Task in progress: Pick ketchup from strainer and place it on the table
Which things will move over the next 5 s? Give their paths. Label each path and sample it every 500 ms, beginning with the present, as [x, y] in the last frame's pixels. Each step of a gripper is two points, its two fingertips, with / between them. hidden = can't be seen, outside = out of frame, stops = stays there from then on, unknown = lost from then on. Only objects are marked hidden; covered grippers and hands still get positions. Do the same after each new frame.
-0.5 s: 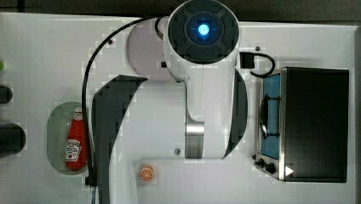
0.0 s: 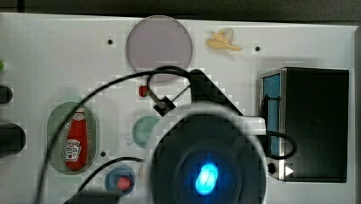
red ketchup bottle: [76, 141] [76, 141] [76, 141] [76, 141] [77, 141] [79, 140] [79, 140] [68, 140] [41, 143] [36, 133] hidden
gripper: [202, 145]/[172, 112] [136, 123]/[100, 100] [74, 137]/[41, 130] [54, 141]/[22, 140] [74, 138]/[47, 138] [83, 140]/[59, 139] [84, 143]/[64, 142] [72, 145]/[55, 142] [39, 153]/[19, 149] [47, 128]/[24, 124] [113, 98]/[91, 91]

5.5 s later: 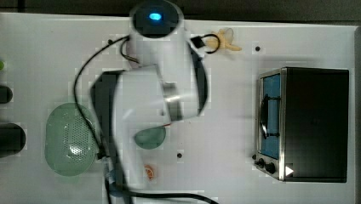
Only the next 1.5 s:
red ketchup bottle: [166, 92] [183, 101] [187, 107] [191, 113]
gripper: [179, 92]/[159, 87] [196, 99]/[178, 95] [197, 121]/[180, 116] [201, 118]/[177, 111]

